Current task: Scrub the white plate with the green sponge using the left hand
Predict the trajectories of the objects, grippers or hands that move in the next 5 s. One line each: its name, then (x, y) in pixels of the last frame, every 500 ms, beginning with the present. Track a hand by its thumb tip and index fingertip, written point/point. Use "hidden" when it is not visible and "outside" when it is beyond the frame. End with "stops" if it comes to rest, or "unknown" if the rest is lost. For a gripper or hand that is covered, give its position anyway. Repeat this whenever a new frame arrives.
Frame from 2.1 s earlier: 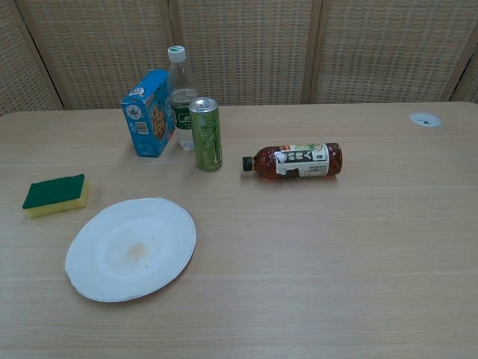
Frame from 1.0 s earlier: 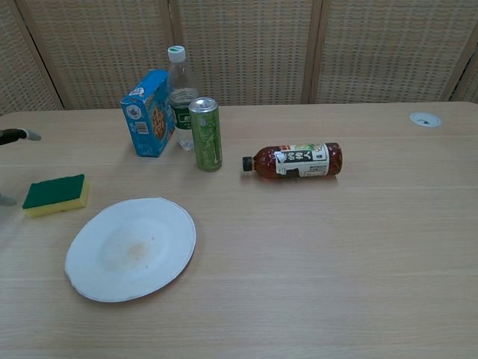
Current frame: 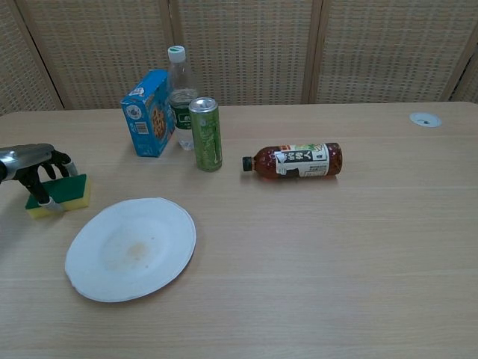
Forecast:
green and yellow sponge: (58, 196) (61, 181) (100, 196) (108, 238) (124, 241) (151, 221) (162, 214) (128, 235) (122, 216) (116, 234) (107, 221)
white paper plate: (131, 250) (131, 250) (131, 250) (132, 249) (141, 243) (167, 225) (167, 225) (140, 242) (140, 242) (128, 254) (107, 260)
left robot hand: (62, 209)/(76, 177) (66, 194)/(77, 162) (98, 213)/(122, 177) (101, 257)/(135, 221) (120, 261)/(149, 225) (150, 238)/(173, 204) (162, 230)/(182, 197) (125, 251)/(153, 220) (120, 234)/(146, 200) (112, 251)/(141, 219) (105, 239)/(132, 205)

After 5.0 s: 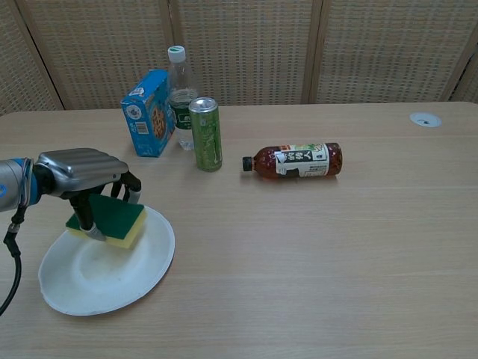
green and yellow sponge: (107, 221) (88, 250) (100, 232) (110, 225) (103, 225) (113, 232) (118, 228) (120, 222) (122, 224) (114, 213) (125, 229)
white paper plate: (107, 260) (107, 260) (115, 243) (120, 241) (111, 242) (119, 251) (128, 251) (129, 248) (132, 251) (119, 237) (116, 234)
left robot hand: (105, 239)/(132, 205) (84, 268)/(117, 233) (100, 251)/(126, 218) (111, 244)/(134, 209) (103, 242)/(126, 209) (114, 251)/(137, 216) (117, 246)/(142, 213) (116, 240)/(143, 209) (120, 241)/(147, 210) (114, 231)/(138, 198) (124, 247)/(149, 214)

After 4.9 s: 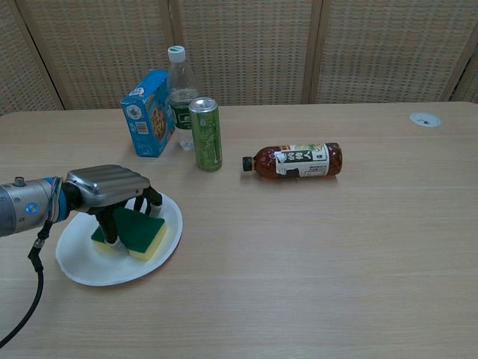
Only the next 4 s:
green and yellow sponge: (129, 233) (120, 224) (123, 228) (120, 225) (122, 220) (115, 197) (72, 177) (45, 194) (49, 197)
white paper plate: (119, 237) (110, 230) (113, 233) (110, 230) (114, 231) (121, 235) stops
left robot hand: (126, 251)/(154, 218) (120, 243)/(143, 209) (123, 247)/(147, 212) (120, 243)/(143, 209) (122, 238)/(144, 204) (117, 215)/(138, 180) (77, 193)/(94, 160) (51, 206)/(65, 176) (45, 180)/(66, 119)

